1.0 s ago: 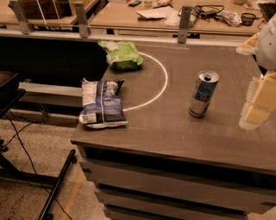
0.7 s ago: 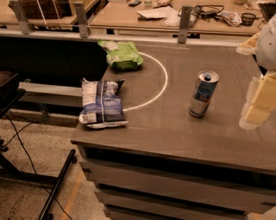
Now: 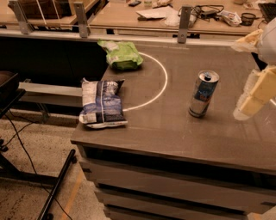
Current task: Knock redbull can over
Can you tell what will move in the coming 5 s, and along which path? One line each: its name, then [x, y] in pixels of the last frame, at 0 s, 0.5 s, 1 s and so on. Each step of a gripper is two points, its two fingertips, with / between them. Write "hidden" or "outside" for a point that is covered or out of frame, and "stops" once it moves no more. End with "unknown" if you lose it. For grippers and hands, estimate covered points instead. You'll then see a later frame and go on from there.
blue and silver Red Bull can: [204, 94] [204, 94] [204, 94] [204, 94] [204, 94] [204, 93] [205, 92] [203, 87] [192, 79] [175, 83] [168, 93]
robot gripper: [238, 117]/[232, 46] [222, 112]/[219, 53] [213, 111]/[212, 58] [207, 111]/[209, 63] [201, 112]/[205, 68] [201, 100]/[205, 70] [201, 88]/[204, 72] [196, 85]/[199, 68] [181, 82]/[185, 63] [163, 92]/[164, 70] [156, 104]/[157, 86]

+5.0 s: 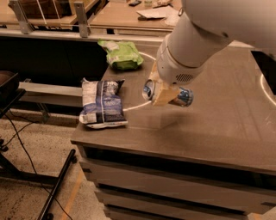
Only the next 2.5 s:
blue and silver Red Bull can: [168, 93] [179, 89] [176, 93] [171, 102] [174, 108] [176, 109]
robot gripper: [156, 104]/[157, 86] [169, 100]/[168, 83] [166, 105]/[164, 88] [163, 115]/[158, 89] [168, 122]/[156, 81] [171, 125]/[156, 77]

